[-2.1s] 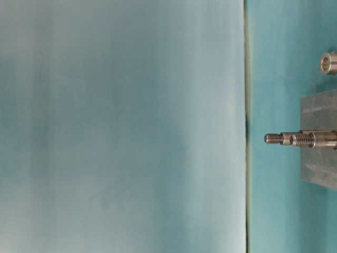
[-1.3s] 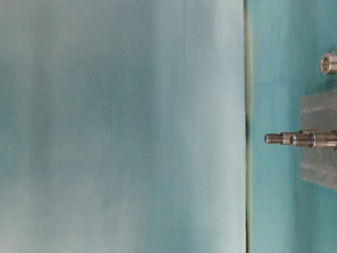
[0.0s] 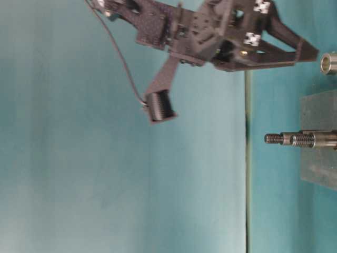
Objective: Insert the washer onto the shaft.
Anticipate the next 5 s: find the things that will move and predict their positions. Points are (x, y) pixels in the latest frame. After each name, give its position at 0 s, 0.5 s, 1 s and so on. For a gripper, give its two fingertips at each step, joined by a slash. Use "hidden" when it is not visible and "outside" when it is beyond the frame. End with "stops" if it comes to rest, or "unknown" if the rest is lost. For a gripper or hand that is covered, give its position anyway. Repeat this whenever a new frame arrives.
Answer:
small metal washer sleeve: (330, 63) (330, 63) (330, 63) (330, 63) (310, 68) (257, 100) (249, 128) (261, 135) (267, 137) (276, 138) (297, 139)
robot's right gripper: (315, 59)/(289, 66) (332, 67)/(303, 72) outside/(312, 72) outside/(323, 69) (328, 62)/(316, 64) (252, 108)/(245, 107) (252, 133)/(245, 131) (266, 146)/(258, 143) (267, 143)/(259, 141) (277, 142)/(268, 139) (300, 143)/(276, 137)

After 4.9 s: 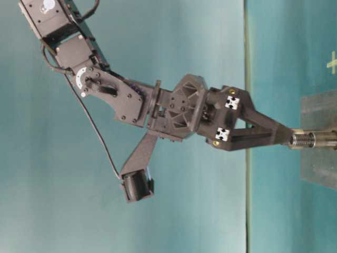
large metal washer sleeve: hidden hidden hidden hidden hidden hidden hidden (274, 136) (287, 138) (306, 139) (329, 140)
robot's right gripper: (294, 143)/(270, 135) (287, 140)/(269, 133) (295, 76)/(276, 76) outside/(335, 51) outside outside outside (274, 124)/(265, 122) (296, 147)/(285, 144) (313, 145)/(300, 143) (332, 150)/(297, 142)

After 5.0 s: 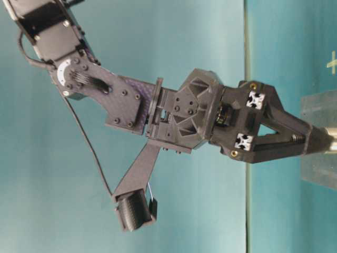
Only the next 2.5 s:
robot's right gripper: (333, 150)/(298, 142) (335, 151)/(305, 145) (294, 148)/(272, 142) (258, 106)/(242, 107) (250, 85)/(236, 91) (255, 84)/(240, 89)

